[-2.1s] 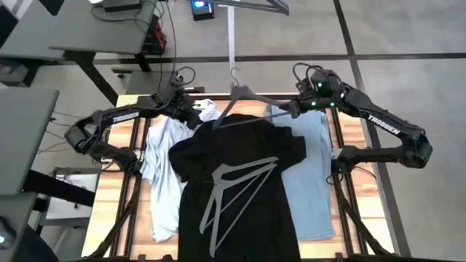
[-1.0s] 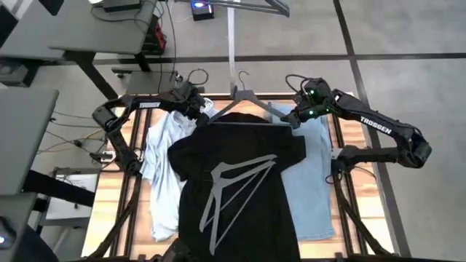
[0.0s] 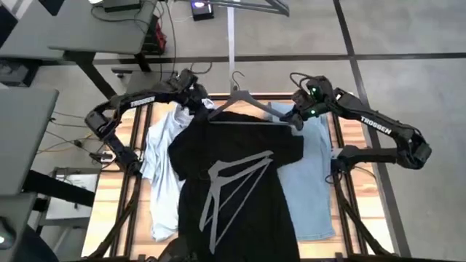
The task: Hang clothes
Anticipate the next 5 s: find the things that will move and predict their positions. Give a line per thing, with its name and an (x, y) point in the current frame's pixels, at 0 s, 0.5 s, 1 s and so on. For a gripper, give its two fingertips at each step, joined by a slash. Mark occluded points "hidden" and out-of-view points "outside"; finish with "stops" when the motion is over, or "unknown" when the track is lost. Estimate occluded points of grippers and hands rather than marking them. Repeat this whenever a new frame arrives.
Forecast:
black t-shirt: (237, 186) (233, 182) (232, 180) (228, 181) (223, 181) (220, 181) stops
grey hanger: (245, 108) (242, 102) (229, 116) (224, 113) (220, 110) stops
light grey hanger: (231, 183) (226, 176) (226, 175) (221, 169) (216, 163) (213, 160) stops
light grey hanger: (234, 197) (229, 192) (229, 191) (225, 185) (220, 178) (218, 174) stops
pale blue shirt: (178, 168) (177, 167) (177, 167) (175, 162) (174, 157) (173, 154) stops
left gripper: (203, 112)/(206, 110) (202, 99)/(205, 97) (200, 91)/(203, 89) (198, 93)/(201, 91) (196, 95)/(199, 93) (190, 100)/(196, 97) (179, 110)/(190, 102) (181, 110)/(194, 102) (187, 108)/(200, 101) (193, 107)/(207, 99) (195, 107)/(208, 99)
right gripper: (280, 118)/(281, 121) (277, 104)/(278, 107) (263, 113)/(264, 116) (258, 114)/(259, 117) (252, 114)/(253, 117) stops

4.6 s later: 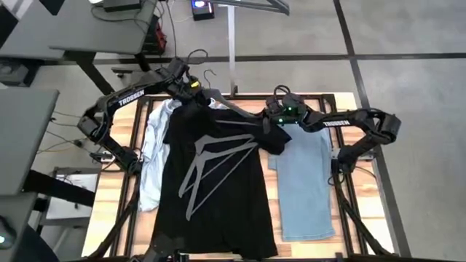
grey hanger: (218, 108) (218, 108) (218, 108) (218, 108) (218, 108) (218, 108) (216, 103) (216, 105) (213, 116) stops
left gripper: (194, 106)/(208, 99) (195, 107)/(208, 99) (196, 107)/(208, 100) (196, 107)/(208, 100) (196, 107)/(208, 100) (196, 107)/(208, 100) (192, 104)/(205, 94) stops

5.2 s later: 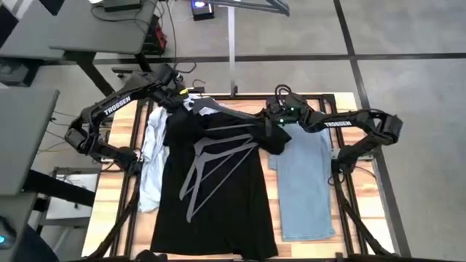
left gripper: (189, 110)/(205, 90) (191, 112)/(205, 92) (189, 103)/(205, 90) (189, 106)/(204, 91) (189, 108)/(204, 92) (191, 107)/(203, 94) (193, 104)/(201, 97) (194, 103)/(199, 99) (194, 106)/(198, 103) (193, 110)/(197, 107) (193, 111)/(197, 108)
right gripper: (252, 116)/(253, 119) (252, 116)/(253, 119) (252, 116)/(253, 119) (252, 116)/(253, 120) (252, 116)/(253, 121) (255, 107)/(256, 113) (260, 93)/(261, 100) (263, 84)/(265, 90) (258, 87)/(261, 91) (245, 98)/(249, 102) (237, 103)/(241, 108)

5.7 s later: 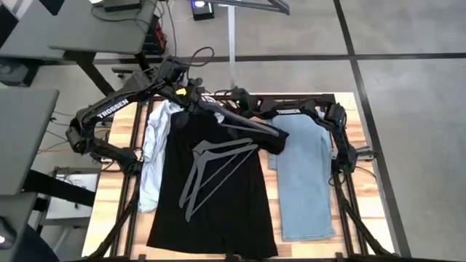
black t-shirt: (216, 183) (219, 173) (220, 165) (220, 161) (220, 158) (222, 152) stops
grey hanger: (221, 116) (220, 109) (217, 101) (213, 95) (211, 94) (210, 96) (211, 94) (213, 92) stops
light grey hanger: (211, 164) (215, 155) (217, 150) (218, 149) (218, 149) (220, 146) (220, 149) stops
light grey hanger: (217, 171) (221, 163) (224, 158) stops
left gripper: (192, 111)/(197, 108) (195, 106)/(199, 103) (194, 100)/(198, 97) (189, 94)/(193, 91) (185, 94)/(190, 91) (183, 97)/(188, 94) (185, 95)/(189, 92) (188, 93)/(193, 91) (186, 92)/(191, 89) stops
right gripper: (226, 111)/(230, 116) (243, 99)/(246, 102) (255, 91)/(258, 93) (258, 89)/(260, 91) (259, 86)/(262, 88) (260, 76)/(262, 78) (253, 75)/(255, 78) (248, 81)/(250, 85) (245, 79)/(252, 90) (256, 77)/(268, 88) (253, 83)/(262, 92)

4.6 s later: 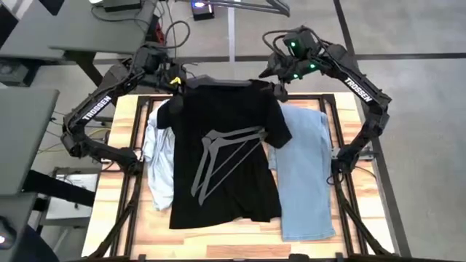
grey hanger: (212, 90) (213, 91) (215, 94) (217, 95) (218, 92) (218, 83) (217, 73) (217, 65) stops
left gripper: (183, 91)/(188, 88) (183, 93)/(188, 90) (186, 95)/(191, 92) (188, 96)/(193, 93) (189, 95)/(194, 92) (186, 89)/(192, 84) (180, 80)/(189, 72) (175, 74)/(187, 64) (176, 80)/(187, 71) (178, 83)/(184, 75) (172, 81)/(178, 73)
right gripper: (258, 76)/(272, 88) (252, 85)/(259, 92) (241, 90)/(248, 98) (243, 93)/(247, 98) (249, 89)/(252, 92) (253, 82)/(256, 85) (255, 76)/(258, 79) (256, 72)/(259, 75) (256, 73)/(259, 76) (258, 71)/(263, 75) (263, 66)/(277, 74)

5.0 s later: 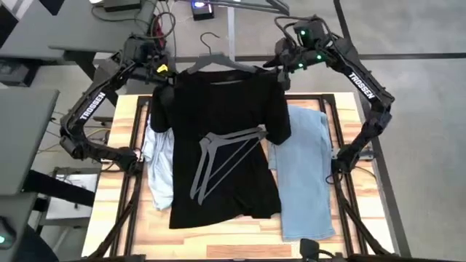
black t-shirt: (221, 143) (221, 142) (222, 137) (225, 122) (226, 108) (228, 93) (231, 83) (227, 85) (222, 86) (229, 84) (226, 84)
grey hanger: (217, 68) (215, 66) (213, 57) (221, 36) (224, 20) (231, 10) (240, 6) (237, 10) (233, 14) (236, 10) (230, 10)
light grey hanger: (218, 154) (219, 155) (219, 155) (221, 150) (224, 144) (223, 139) stops
light grey hanger: (226, 158) (226, 158) (226, 158) (227, 151) (228, 145) (226, 141) stops
left gripper: (172, 81)/(178, 74) (171, 79)/(177, 72) (171, 73)/(177, 65) (165, 68)/(174, 59) (161, 68)/(171, 60) (163, 73)/(175, 66) (165, 79)/(179, 75) (174, 97)/(188, 91) (186, 121)/(198, 111) (187, 143)/(198, 135) (188, 145)/(199, 138)
right gripper: (263, 66)/(277, 74) (267, 67)/(274, 72) (269, 61)/(273, 65) (275, 46)/(277, 49) (274, 35)/(277, 38) (277, 26)/(280, 29) (282, 24)/(285, 27) (278, 42)/(279, 53) (273, 63)/(271, 85) (253, 113)/(256, 120) (228, 116)/(230, 122)

